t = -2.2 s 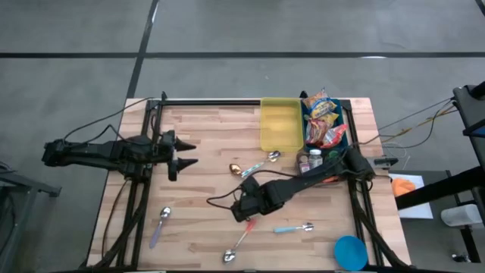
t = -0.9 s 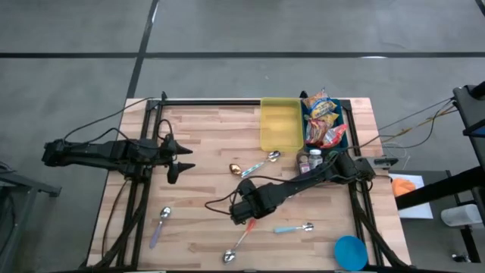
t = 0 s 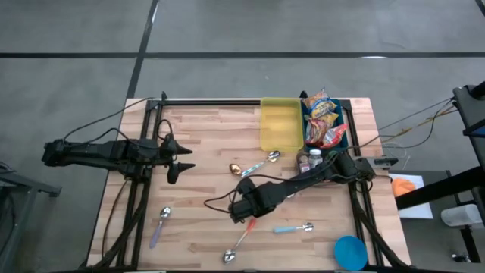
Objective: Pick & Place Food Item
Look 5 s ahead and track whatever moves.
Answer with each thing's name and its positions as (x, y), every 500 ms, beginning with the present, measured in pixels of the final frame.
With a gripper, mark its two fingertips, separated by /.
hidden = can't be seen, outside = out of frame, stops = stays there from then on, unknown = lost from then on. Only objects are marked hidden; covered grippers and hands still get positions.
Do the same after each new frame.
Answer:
robot's right gripper: (239, 205)/(256, 195) (240, 205)/(257, 195) (239, 205)/(256, 196) (241, 204)/(258, 196) (244, 203)/(261, 195) (245, 202)/(262, 194) (243, 201)/(260, 194) (243, 201)/(261, 194) (245, 199)/(260, 194) stops

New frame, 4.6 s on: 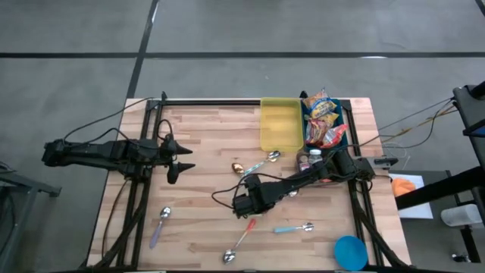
robot's right gripper: (247, 198)/(260, 193) (247, 198)/(260, 193) (244, 192)/(257, 186) (247, 187)/(260, 181) (245, 186)/(258, 179) (243, 188)/(255, 179) (241, 183)/(259, 176) (244, 181)/(262, 179) stops

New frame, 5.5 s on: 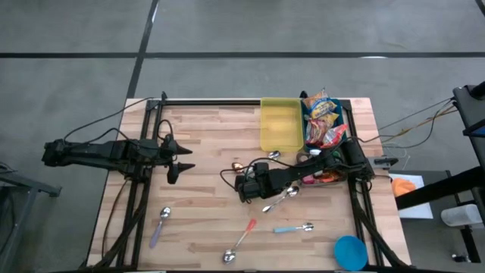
robot's right gripper: (243, 182)/(260, 183) (245, 182)/(259, 183) (245, 182)/(259, 183) (247, 182)/(260, 183) (246, 181)/(259, 181) (247, 180)/(261, 179) (266, 172)/(282, 171) (283, 164)/(299, 164) (305, 161)/(321, 161) (317, 161)/(332, 160) (322, 159)/(338, 158)

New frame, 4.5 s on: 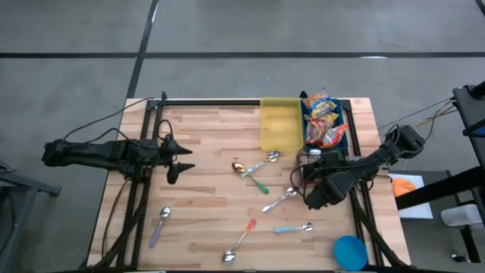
robot's right gripper: (317, 161)/(332, 160) (322, 159)/(338, 158) (322, 159)/(337, 158) (320, 159)/(339, 158) (317, 160)/(336, 159) (298, 150)/(316, 145) (283, 162)/(298, 150) (274, 168)/(283, 153) (264, 162)/(271, 147) (256, 163)/(263, 148) (244, 178)/(254, 164)

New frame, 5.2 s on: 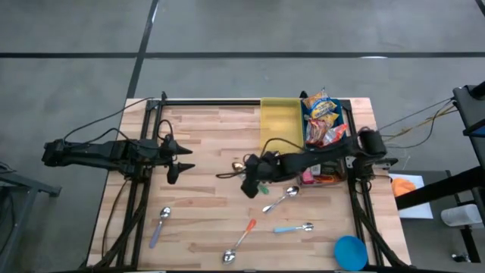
gold spoon with green handle: (251, 178) (251, 178) (251, 178) (251, 178) (251, 178) (253, 175) (253, 175) (255, 166) (264, 149) (274, 138) (282, 131)
robot's right gripper: (243, 182)/(254, 168) (244, 187)/(254, 173) (246, 182)/(255, 171) (247, 180)/(253, 173) (249, 179)/(253, 173) (252, 175)/(252, 175) (252, 175)/(252, 175) (253, 169)/(253, 169) (266, 148)/(266, 148) (283, 126)/(283, 126) (287, 117)/(287, 117)

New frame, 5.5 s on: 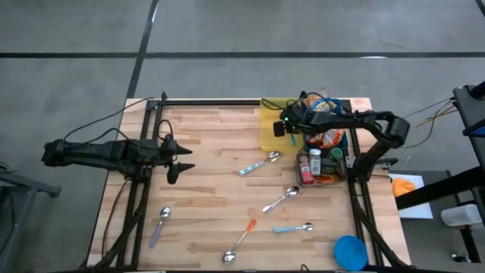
robot's right gripper: (287, 126)/(287, 125) (283, 126)/(286, 125) (283, 126)/(288, 125) (281, 122)/(285, 121) (272, 140)/(275, 137) (269, 167)/(267, 161) (264, 165)/(263, 160) (264, 165)/(263, 160) (263, 165)/(262, 160) (263, 164)/(262, 163) (262, 165)/(262, 164)

